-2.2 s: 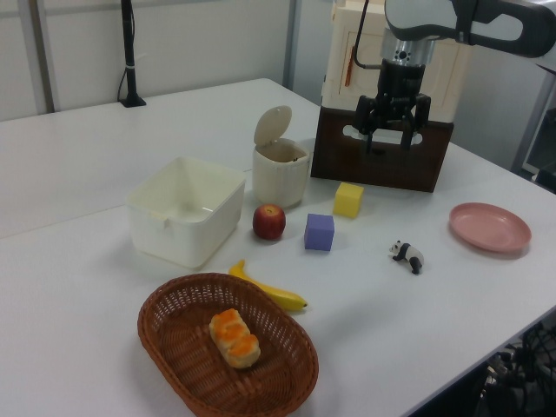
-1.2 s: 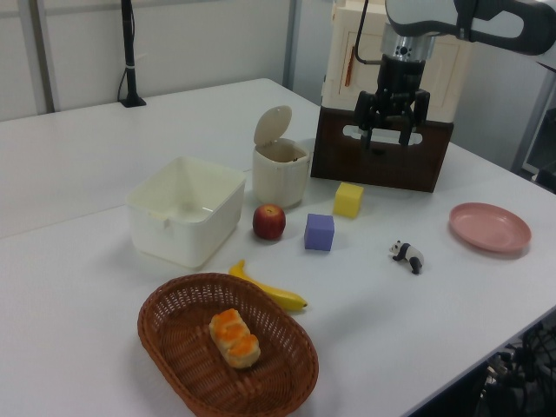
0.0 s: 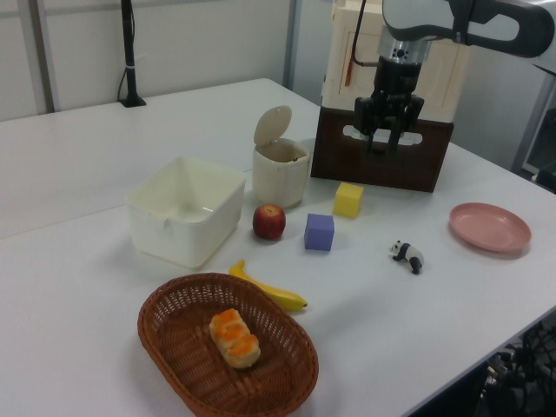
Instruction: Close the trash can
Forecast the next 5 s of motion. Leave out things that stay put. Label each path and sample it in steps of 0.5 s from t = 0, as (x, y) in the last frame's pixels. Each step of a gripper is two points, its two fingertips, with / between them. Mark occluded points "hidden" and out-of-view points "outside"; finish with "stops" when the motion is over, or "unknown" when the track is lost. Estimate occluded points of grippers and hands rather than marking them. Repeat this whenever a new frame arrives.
gripper: (392, 148)/(365, 151) (377, 151)/(376, 151) (361, 140)/(359, 140) (325, 114)/(323, 114) (302, 86)/(300, 86) (293, 82)/(291, 82) (287, 88)/(284, 88) (280, 99)/(277, 100) (277, 98)/(276, 98) (277, 106)/(276, 107) (277, 112)/(275, 112)

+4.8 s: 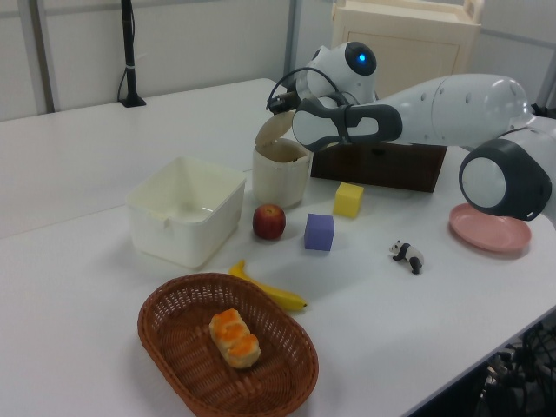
white trash can lid: (275, 128) (277, 129) (281, 137) (282, 145) (282, 149) stops
gripper: (277, 111)/(275, 111) (277, 113)/(276, 113) (287, 124)/(286, 125) (298, 138)/(297, 139) (299, 148)/(298, 148) (299, 151)/(298, 151) (299, 152)/(298, 152) (298, 151)/(297, 151) (305, 125)/(303, 125) (343, 127)/(340, 128) (378, 144)/(361, 148)

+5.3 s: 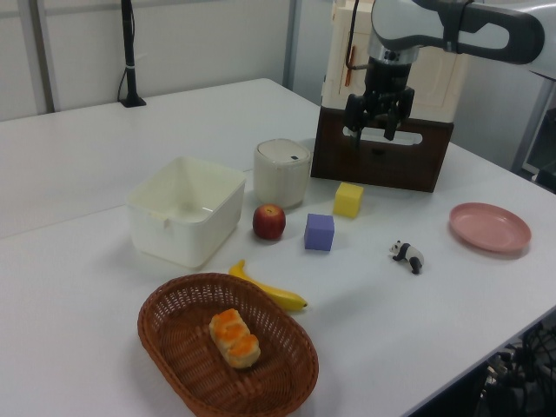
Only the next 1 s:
gripper: (387, 139)/(355, 146) (409, 130)/(374, 131) (404, 134)/(369, 136)

